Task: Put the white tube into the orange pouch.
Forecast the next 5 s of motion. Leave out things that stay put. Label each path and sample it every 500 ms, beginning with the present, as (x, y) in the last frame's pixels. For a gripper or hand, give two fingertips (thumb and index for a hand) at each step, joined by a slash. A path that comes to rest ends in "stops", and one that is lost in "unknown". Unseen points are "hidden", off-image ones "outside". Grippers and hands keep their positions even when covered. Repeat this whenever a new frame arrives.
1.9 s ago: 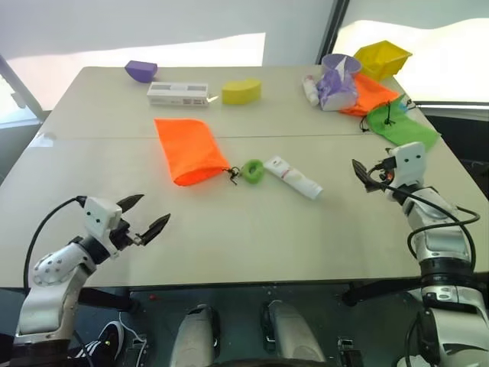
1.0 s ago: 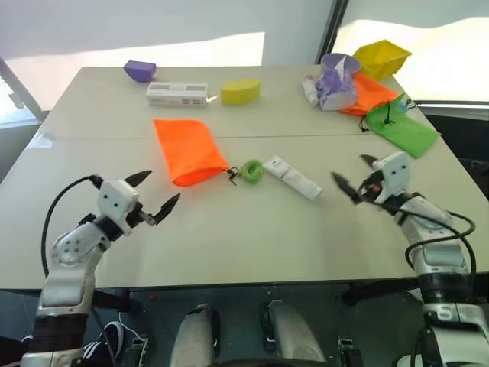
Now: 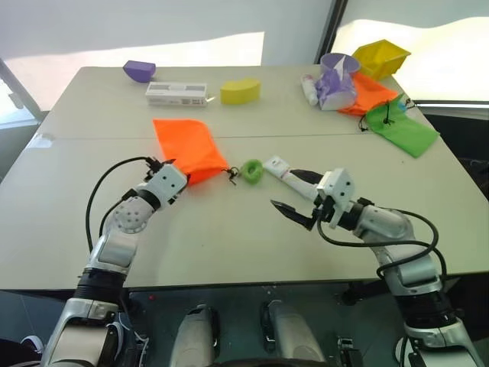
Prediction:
orange drawstring pouch: (189, 151) (188, 152) (183, 158) (176, 161) (178, 164) (190, 173) (195, 176) stops
green ring: (252, 171) (252, 171) (251, 170) (247, 170) (244, 171) (237, 177) (236, 180) stops
left gripper: (176, 159)/(190, 175) (184, 172)/(187, 175) (180, 176)/(183, 181) (176, 180)/(180, 184) (177, 183)/(181, 187) (184, 197)/(186, 202) (198, 205)/(201, 208) (204, 209)/(208, 212) (202, 209)/(206, 211) stops
right gripper: (270, 200)/(290, 171) (238, 187)/(256, 158) (202, 187)/(215, 156) (204, 178)/(215, 149) (211, 177)/(213, 172) (223, 193)/(223, 188) (225, 186)/(224, 180) (233, 192)/(236, 178) (251, 210)/(264, 178) (282, 200)/(303, 174) (298, 192)/(322, 171)
human hand: outside outside outside outside outside (459, 100)/(452, 98) outside outside (371, 31)/(365, 26) (351, 41)/(337, 39) (482, 111)/(479, 118)

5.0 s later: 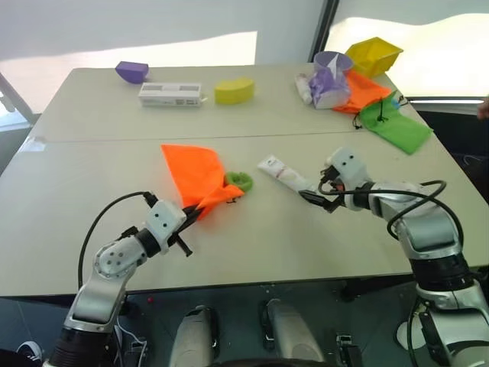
orange drawstring pouch: (199, 177) (199, 177) (200, 177) (199, 177) (199, 174) (196, 176) (195, 174) (189, 169) (187, 166) (185, 163) (182, 162)
white tube: (287, 176) (286, 178) (281, 187) (260, 230) (235, 218) (222, 210) (232, 205) (230, 199) (229, 195) (230, 192) (229, 190)
green ring: (239, 182) (239, 182) (239, 182) (239, 182) (239, 182) (235, 182) (236, 182) (236, 182) (233, 181) (231, 180) (228, 179)
left gripper: (202, 205)/(205, 208) (201, 207)/(204, 210) (202, 208)/(205, 211) (204, 209)/(207, 213) (203, 203)/(206, 206) (201, 208)/(204, 211) (197, 201)/(200, 205) (186, 190)/(189, 194) (187, 185)/(189, 188) (191, 181)/(193, 184) (191, 179)/(193, 182)
right gripper: (298, 192)/(322, 171) (292, 198)/(314, 179) (291, 206)/(310, 190) (277, 251)/(290, 232) (245, 236)/(260, 219) (229, 225)/(245, 211) (242, 218)/(257, 204) (245, 213)/(260, 200) (244, 209)/(260, 197) (243, 204)/(260, 195) (243, 201)/(260, 195)

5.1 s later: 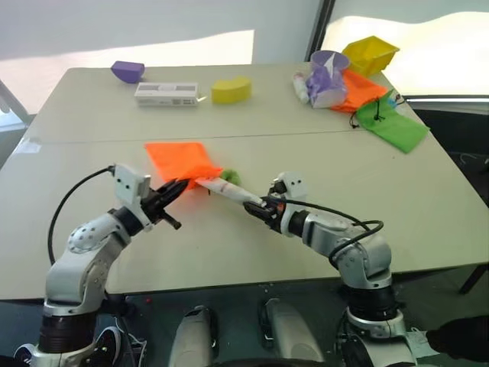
orange drawstring pouch: (180, 163) (183, 165) (186, 161) (180, 164) (177, 166) (174, 177) (175, 177) (175, 177) (179, 175) stops
white tube: (228, 190) (221, 195) (216, 187) (219, 191) (226, 196) (263, 191) (258, 198) (241, 225) (221, 206) (216, 197) (244, 208)
left gripper: (187, 179)/(189, 182) (187, 186)/(189, 189) (194, 180)/(196, 183) (186, 179)/(188, 182) (171, 180)/(173, 183) (155, 205)/(157, 208) (169, 206)/(171, 209) (172, 195)/(174, 198) (173, 193)/(176, 196) (183, 191)/(185, 193) (177, 191)/(179, 194)
right gripper: (243, 203)/(260, 196) (232, 207)/(249, 198) (225, 196)/(242, 188) (232, 202)/(247, 191) (243, 206)/(257, 193) (280, 202)/(293, 187) (274, 209)/(284, 193) (259, 235)/(268, 217) (238, 219)/(250, 203) (229, 209)/(243, 196) (257, 221)/(271, 202)

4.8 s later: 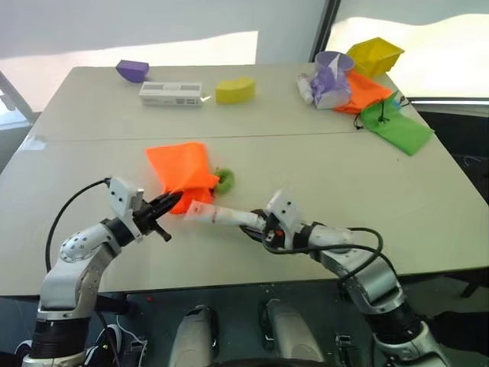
orange drawstring pouch: (183, 174) (178, 177) (178, 177) (179, 177) (180, 177) (183, 179) (190, 182) (192, 183) stops
white tube: (224, 216) (275, 196) (275, 196) (275, 196) (275, 196) (275, 196) (275, 196) (275, 196) (279, 197) (280, 197) (261, 205)
left gripper: (180, 191)/(183, 194) (172, 192)/(174, 194) (173, 191)/(175, 194) (175, 192)/(177, 195) (179, 195)/(181, 198) (188, 199)/(190, 202) (200, 200)/(203, 203) (201, 200)/(203, 203) (206, 200)/(208, 203) stops
right gripper: (239, 226)/(251, 210) (284, 213)/(300, 190) (232, 208)/(250, 178) (204, 196)/(216, 170) (206, 184)/(211, 173) (210, 179)/(211, 172) (218, 179)/(219, 168) (226, 195)/(235, 167) (290, 212)/(300, 189) (293, 214)/(304, 196) (275, 223)/(286, 204)

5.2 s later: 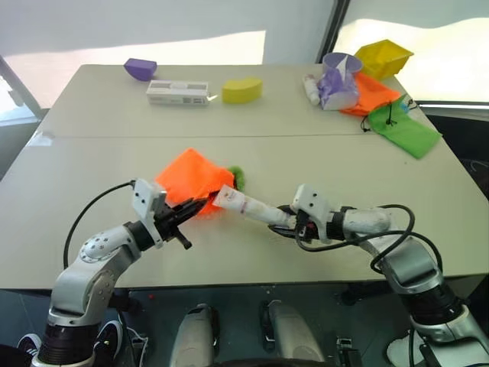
orange drawstring pouch: (195, 181) (194, 181) (194, 181) (195, 181) (191, 182) (185, 181) (188, 182) (185, 187) (180, 193) (181, 193) (187, 192)
white tube: (253, 208) (245, 222) (241, 212) (219, 206) (199, 199) (185, 192) (189, 192) (186, 195) (181, 199) (183, 198) (187, 197)
green ring: (231, 179) (231, 179) (231, 179) (231, 179) (230, 179) (229, 179) (228, 179) (225, 181) (222, 183) (228, 184) (253, 188)
left gripper: (206, 198)/(208, 200) (203, 199)/(206, 201) (206, 198)/(208, 201) (208, 198)/(210, 201) (210, 199)/(212, 202) (211, 200)/(213, 203) (209, 205)/(211, 208) (192, 211)/(194, 214) (173, 215)/(175, 218) (179, 213)/(182, 216) (187, 211)/(191, 216)
right gripper: (268, 226)/(278, 206) (265, 242)/(274, 219) (254, 229)/(264, 209) (231, 224)/(241, 205) (210, 216)/(220, 199) (195, 212)/(205, 195) (210, 222)/(223, 194) (221, 208)/(236, 181) (221, 183)/(238, 163) (233, 189)/(241, 178) (259, 193)/(265, 185)

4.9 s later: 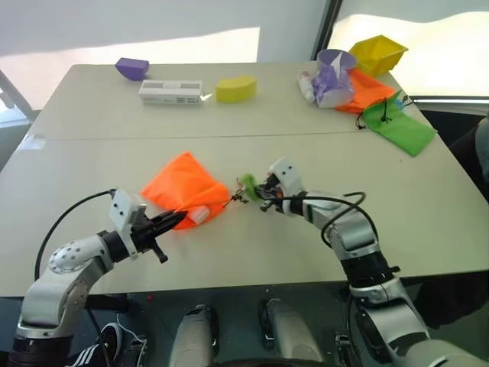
green ring: (249, 187) (269, 192) (268, 189) (267, 186) (267, 185) (267, 185) (267, 185) (267, 185) (275, 180) (290, 172) (292, 171)
left gripper: (185, 211)/(187, 214) (196, 213)/(204, 224) (226, 186)/(232, 201) (243, 188)/(247, 202) (248, 193)/(250, 201) (250, 195)/(252, 200) (252, 194)/(253, 199) (253, 194)/(255, 198) (245, 196)/(246, 201) (229, 200)/(230, 207) (225, 187)/(229, 205)
right gripper: (255, 191)/(261, 183) (274, 198)/(280, 191) (274, 195)/(279, 189) (271, 193)/(276, 186) (270, 193)/(275, 186) (270, 193)/(275, 186) (270, 193)/(275, 186) (270, 193)/(275, 186) (278, 188)/(283, 180) (290, 180)/(296, 172) (292, 180)/(303, 171)
human hand: outside (467, 151)/(458, 153) outside (471, 151)/(464, 154) (463, 140)/(456, 141) (465, 142)/(457, 144) (465, 144)/(457, 146) (465, 146)/(457, 148) (468, 153)/(461, 156) (480, 166)/(474, 169) (479, 162)/(472, 165)

